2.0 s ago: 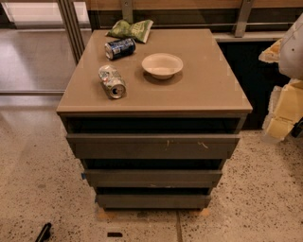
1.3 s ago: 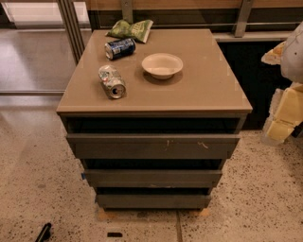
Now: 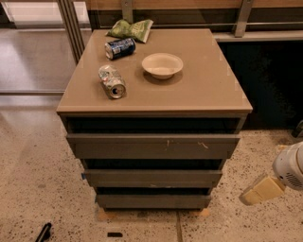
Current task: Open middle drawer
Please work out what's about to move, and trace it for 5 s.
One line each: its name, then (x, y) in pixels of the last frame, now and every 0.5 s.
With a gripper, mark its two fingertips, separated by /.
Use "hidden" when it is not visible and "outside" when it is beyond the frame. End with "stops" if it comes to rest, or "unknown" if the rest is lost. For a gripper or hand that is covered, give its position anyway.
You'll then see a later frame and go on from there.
robot gripper: (242, 200)/(278, 147) (233, 196)/(265, 157) (235, 187)/(250, 167) (240, 179)/(245, 172) (237, 182)/(240, 180) (229, 188)/(231, 186) (215, 190)/(218, 186) (208, 186)/(211, 184) (208, 187)/(210, 184) (202, 182)/(204, 179) (197, 175)/(199, 172)

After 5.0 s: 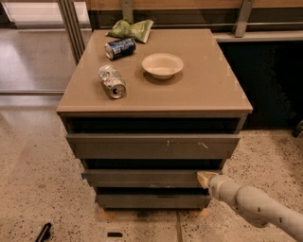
robot gripper: (197, 175)/(199, 172) (197, 168)/(198, 165) (196, 168)/(197, 165) (195, 167)/(197, 165) (195, 168)/(197, 165) (192, 168)/(194, 165) (193, 168)/(195, 165) (193, 169)/(195, 167) (197, 173)/(198, 170) stops

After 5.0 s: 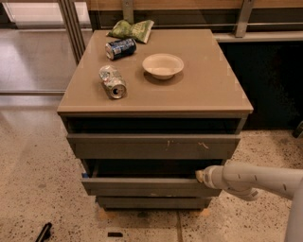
gray drawer: (153, 179) (153, 181) (153, 183) (153, 185) (153, 187) (153, 190) (153, 191) (153, 193) (153, 194) (153, 198) (153, 201)
robot gripper: (196, 174)/(197, 172) (194, 177)/(196, 174) (194, 181)/(196, 178) (194, 184)/(195, 182) (194, 188)/(195, 185) (193, 192)/(194, 189) (193, 197)/(195, 194) (193, 199)/(194, 197) (193, 202)/(195, 199) (196, 209)/(197, 206) (198, 214)/(200, 211)

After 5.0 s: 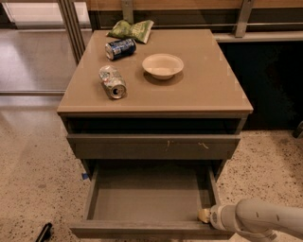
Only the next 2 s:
robot gripper: (198, 214)/(200, 211) (196, 207)/(197, 204) (195, 200)/(196, 197) (191, 201)/(192, 198) (187, 202)/(187, 199)

